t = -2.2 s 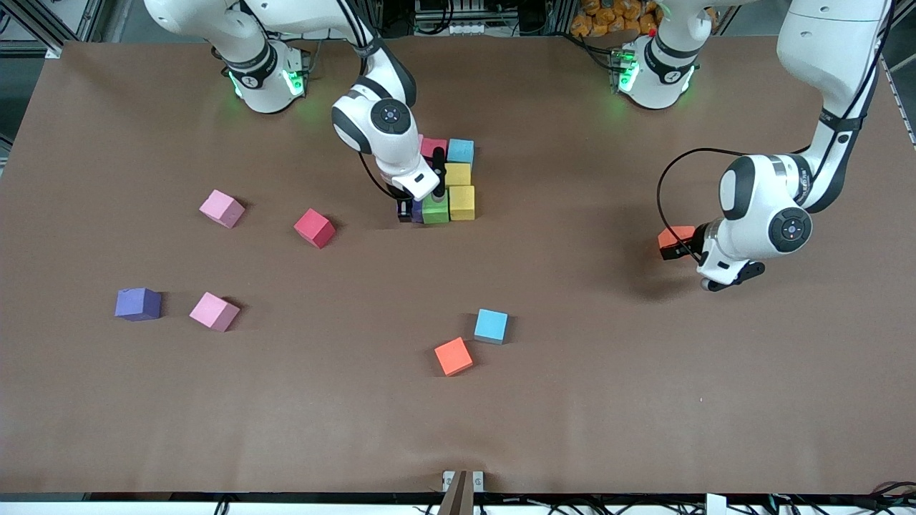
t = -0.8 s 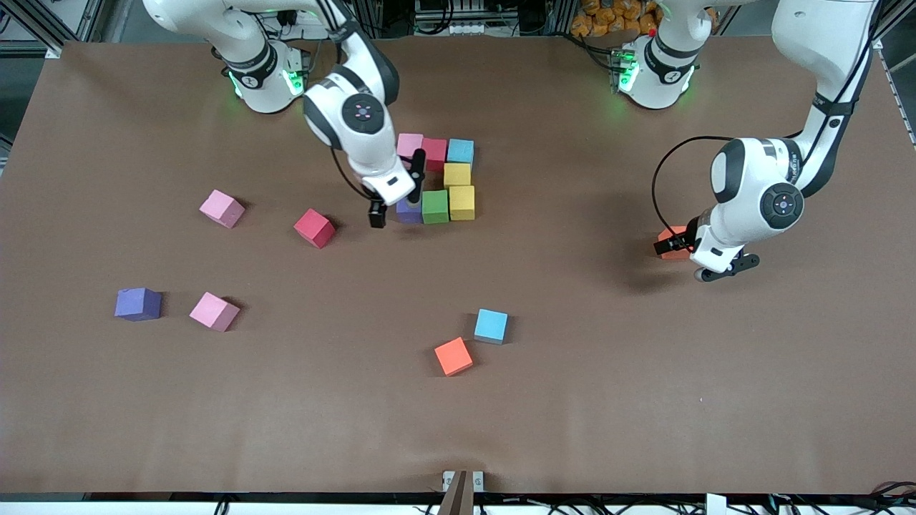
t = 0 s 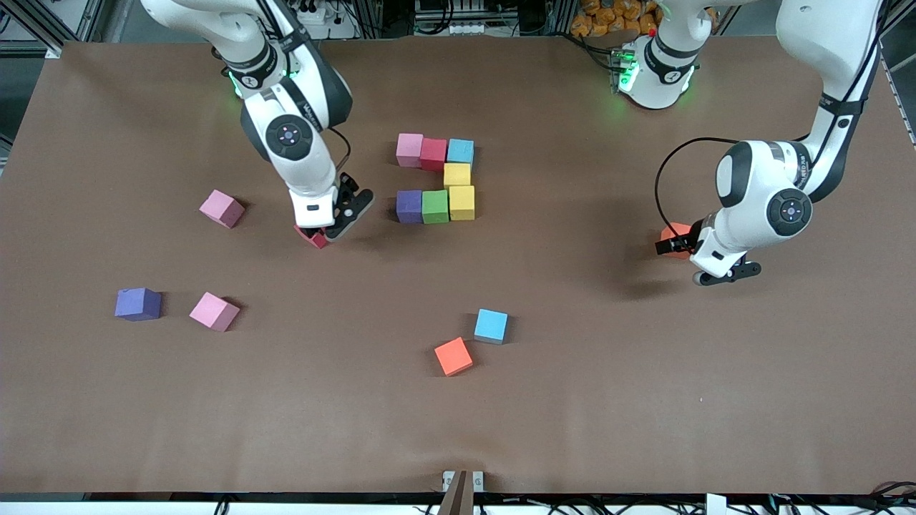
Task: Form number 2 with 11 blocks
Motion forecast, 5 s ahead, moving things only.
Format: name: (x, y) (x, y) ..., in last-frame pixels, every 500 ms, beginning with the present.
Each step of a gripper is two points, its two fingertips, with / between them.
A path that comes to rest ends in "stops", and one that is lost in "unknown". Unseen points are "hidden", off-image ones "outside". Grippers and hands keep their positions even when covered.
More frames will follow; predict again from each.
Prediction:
red block: (315, 227) (315, 227) (315, 227) (315, 227) (315, 227) (315, 228) (316, 229) hidden (366, 245) (389, 242) (404, 239)
robot's right gripper: (321, 231)/(348, 204) (313, 227)/(337, 198) (306, 227)/(330, 200) (299, 233)/(324, 206) (300, 235)/(325, 208) (302, 237)/(327, 211) (307, 240)/(328, 217) (310, 244)/(327, 228) (339, 246)/(363, 240) (380, 248)/(403, 245) (390, 243)/(413, 240)

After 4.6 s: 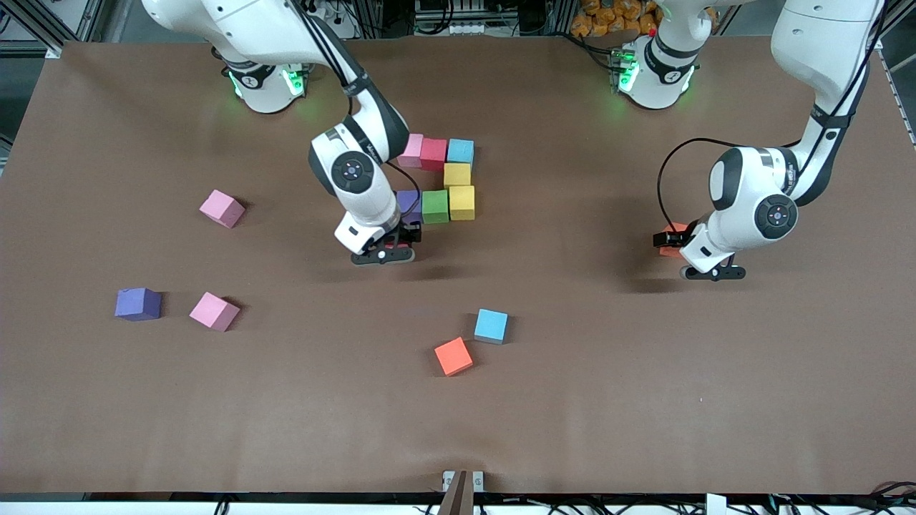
red block: (396, 242) (405, 238) (408, 235) (409, 234) (413, 231) stops
robot's right gripper: (386, 247)/(409, 245) (391, 242)/(414, 239) (395, 235)/(417, 233) (396, 232)/(419, 231) (401, 229)/(423, 227) (402, 229)/(424, 227) (393, 230)/(428, 228) (389, 234)/(425, 232) (366, 261)/(404, 258) (269, 303)/(307, 301) (197, 310)/(234, 312)

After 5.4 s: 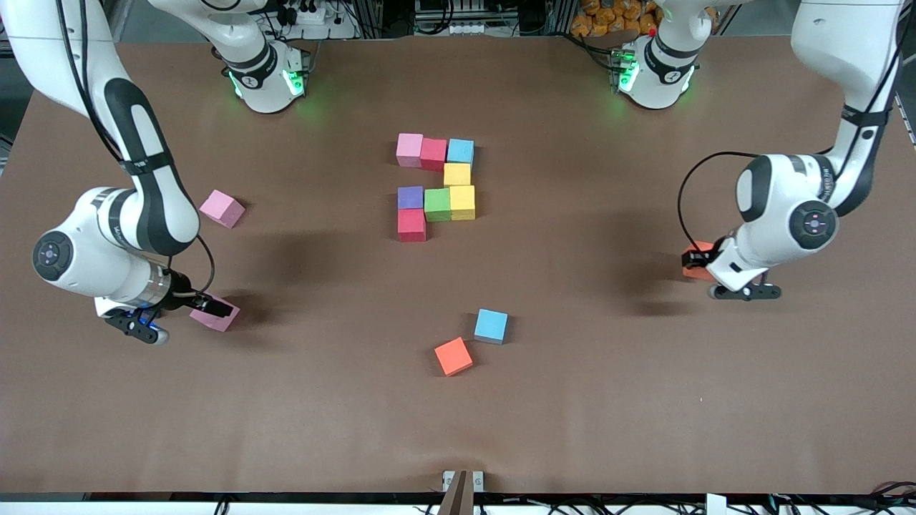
orange block: (700, 260) (701, 272) (682, 284) (671, 289) (672, 293) (665, 291) (647, 286) (619, 281) (597, 279) (581, 275) (546, 268)
robot's left gripper: (690, 266)/(715, 266) (691, 279)/(717, 275) (673, 298)/(696, 287) (663, 304)/(682, 288) (674, 308)/(691, 289) (666, 308)/(683, 288) (640, 304)/(657, 284) (620, 302)/(638, 282) (595, 299)/(611, 277) (582, 295)/(593, 270) (549, 290)/(558, 265)
robot's right gripper: (197, 296)/(228, 311) (190, 296)/(220, 312) (153, 259)/(195, 268) (136, 241)/(180, 250) (133, 241)/(177, 250) (139, 244)/(180, 254) (172, 276)/(202, 295) (185, 295)/(212, 316) (188, 300)/(215, 320) (190, 302)/(216, 322) (196, 301)/(222, 321)

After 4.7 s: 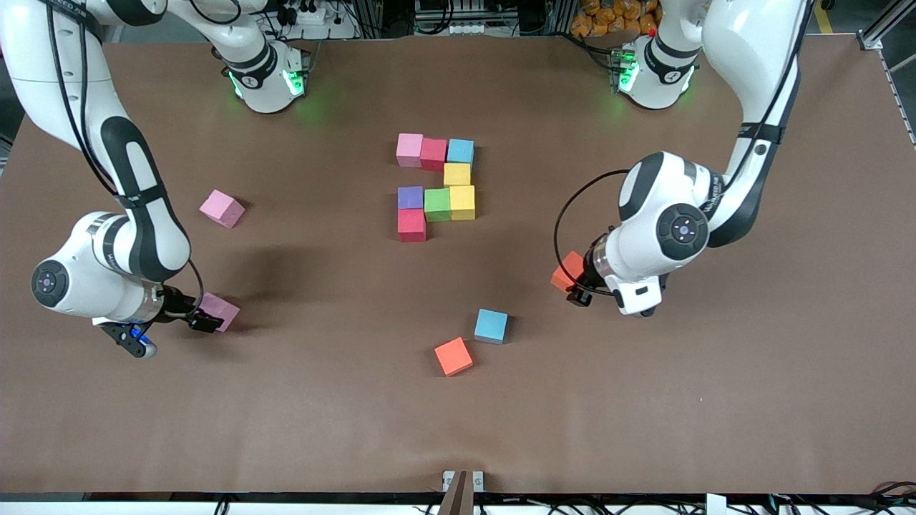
pink block: (215, 312) (215, 313) (213, 313) (232, 300) (291, 278) (358, 269) (401, 262) (409, 256) (414, 253) stops
orange block: (570, 272) (529, 266) (497, 262) (487, 264) (504, 280) (521, 293) stops
robot's left gripper: (570, 291)/(581, 266) (529, 288)/(538, 264) (495, 279)/(503, 255) (487, 280)/(493, 255) (510, 298)/(511, 272) (530, 311)/(529, 285) stops
robot's right gripper: (192, 302)/(219, 322) (201, 302)/(224, 319) (205, 312)/(222, 323) (219, 300)/(244, 297) (272, 276)/(294, 263) (350, 270)/(373, 262) (393, 261)/(415, 256) (399, 257)/(421, 253) (403, 252)/(425, 248) stops

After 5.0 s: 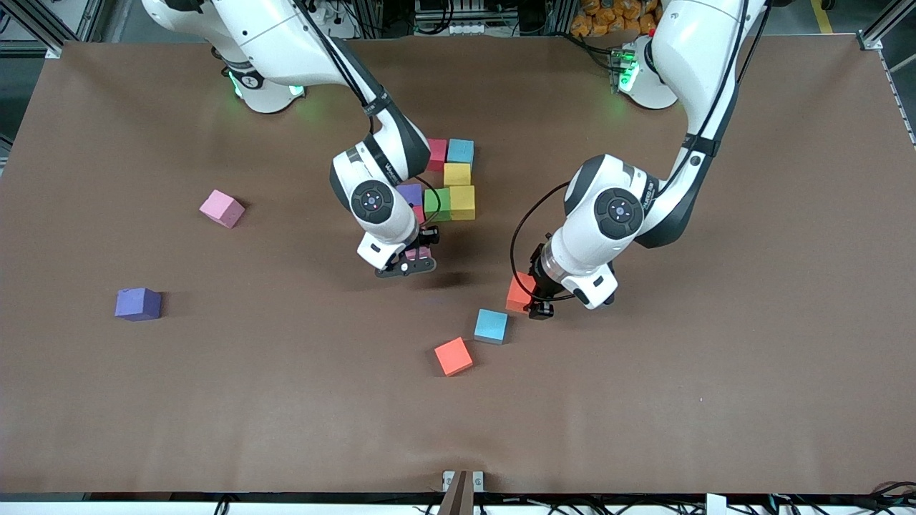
orange block: (521, 293) (521, 293) (521, 293) (521, 293) (519, 293) (513, 291) (506, 289) (485, 275) (456, 256) (444, 251) (441, 251)
robot's left gripper: (527, 310)/(527, 283) (527, 310)/(527, 283) (527, 310)/(527, 283) (527, 310)/(527, 283) (525, 310)/(524, 283) (521, 308)/(519, 281) (514, 306)/(510, 280) (500, 295)/(493, 270) (461, 265)/(458, 242) (451, 264)/(448, 241) (450, 264)/(446, 242)
robot's right gripper: (405, 248)/(426, 244) (405, 248)/(425, 245) (404, 248)/(425, 245) (404, 247)/(425, 245) (403, 248)/(424, 245) (396, 248)/(428, 244) (389, 252)/(426, 248) (376, 255)/(414, 252) (309, 258)/(350, 256) (241, 268)/(287, 268) (194, 260)/(243, 262)

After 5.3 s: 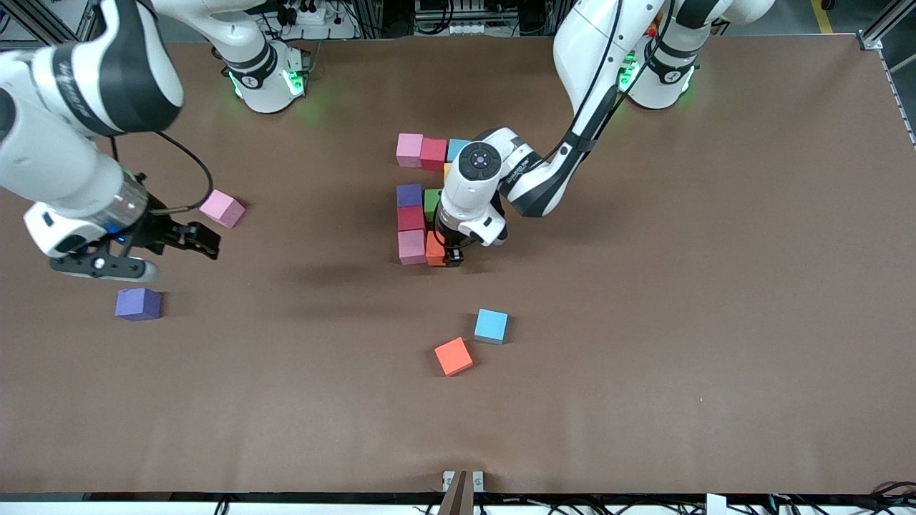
robot's left gripper: (446, 261)/(442, 239) (443, 259)/(439, 237) (442, 261)/(438, 239) (441, 263)/(437, 241) (440, 263)/(436, 240) (435, 264)/(431, 231) (440, 270)/(435, 236) (441, 260)/(440, 226) (452, 267)/(450, 231) (489, 307)/(486, 269) (497, 321)/(504, 284)
robot's right gripper: (165, 250)/(216, 255) (154, 240)/(207, 245) (156, 237)/(210, 237) (166, 235)/(220, 233) (169, 234)/(222, 232) (169, 234)/(222, 232) (169, 234)/(222, 232) (168, 235)/(222, 232) (169, 235)/(222, 233) (174, 242)/(227, 239) (186, 259)/(237, 257)

